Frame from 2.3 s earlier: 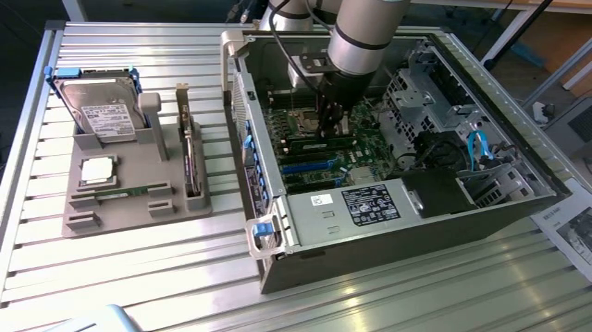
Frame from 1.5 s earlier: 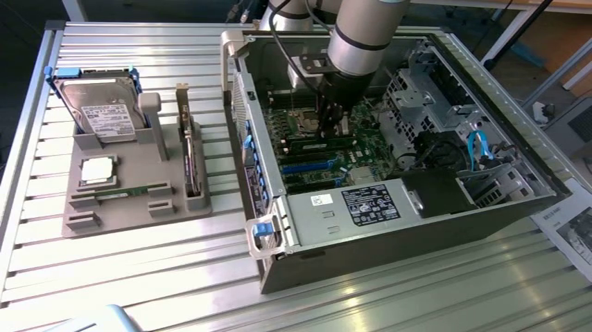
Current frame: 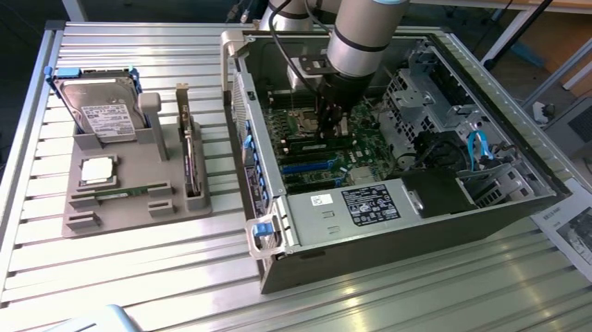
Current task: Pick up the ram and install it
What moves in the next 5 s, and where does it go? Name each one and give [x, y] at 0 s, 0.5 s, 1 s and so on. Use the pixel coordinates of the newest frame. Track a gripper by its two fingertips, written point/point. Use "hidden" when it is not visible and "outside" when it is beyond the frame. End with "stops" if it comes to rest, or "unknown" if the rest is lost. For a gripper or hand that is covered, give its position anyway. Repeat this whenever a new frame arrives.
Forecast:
gripper: [312, 186]/[312, 186] [312, 185]/[312, 185] [312, 184]/[312, 184] [312, 180]/[312, 180] [312, 178]/[312, 178] [312, 178]/[312, 178] [296, 178]/[296, 178] [285, 177]/[285, 178] stops

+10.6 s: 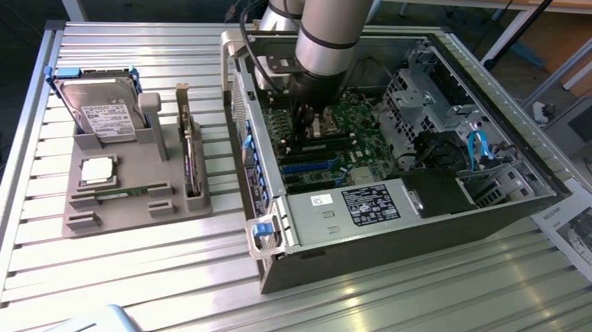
gripper: [285, 185]/[285, 185] [285, 180]/[285, 180] [285, 173]/[285, 174] [286, 165]/[286, 165] [285, 159]/[285, 159] [285, 153]/[285, 153] [285, 147]/[285, 147] [284, 142]/[284, 142] stops

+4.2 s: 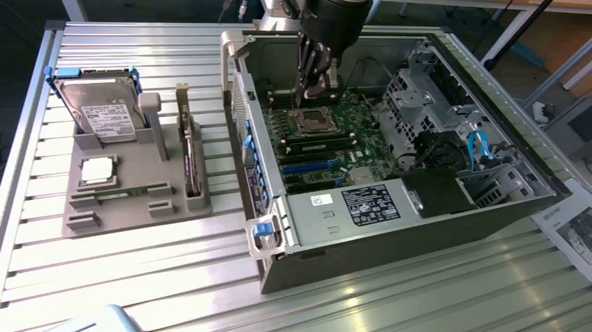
gripper: [284, 141]/[284, 141] [284, 141]/[284, 141] [286, 141]/[286, 141] [292, 141]/[292, 141] [301, 142]/[301, 142] [317, 144]/[317, 144] [330, 145]/[330, 145] [337, 146]/[337, 146] stops

